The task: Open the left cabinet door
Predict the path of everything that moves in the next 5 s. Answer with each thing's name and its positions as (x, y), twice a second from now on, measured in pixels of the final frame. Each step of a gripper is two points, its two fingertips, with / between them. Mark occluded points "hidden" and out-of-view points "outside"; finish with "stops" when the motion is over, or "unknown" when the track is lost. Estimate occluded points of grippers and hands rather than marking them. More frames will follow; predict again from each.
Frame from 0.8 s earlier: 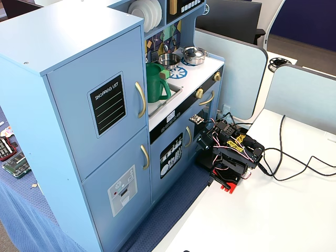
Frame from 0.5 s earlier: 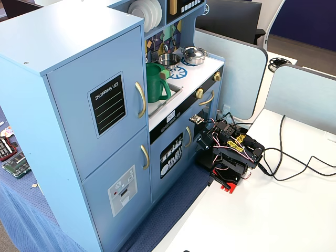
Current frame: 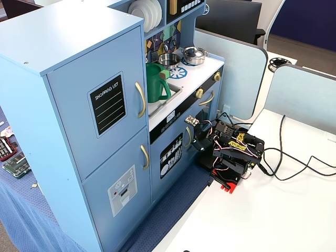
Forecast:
blue cabinet door with shopping list: (104, 101) (104, 101) (104, 101) (104, 101) (104, 101) (112, 105) (114, 107) (114, 106) (117, 108) (120, 112) (122, 117)
black robot gripper: (192, 149)/(194, 151) (176, 135)/(177, 137) (161, 120)/(161, 124) (149, 105)/(147, 114) (140, 104)/(140, 114) (148, 112)/(150, 125) (158, 112)/(161, 125) (162, 105)/(163, 116) (156, 106)/(157, 116) (154, 111)/(155, 121) (159, 114)/(161, 124)

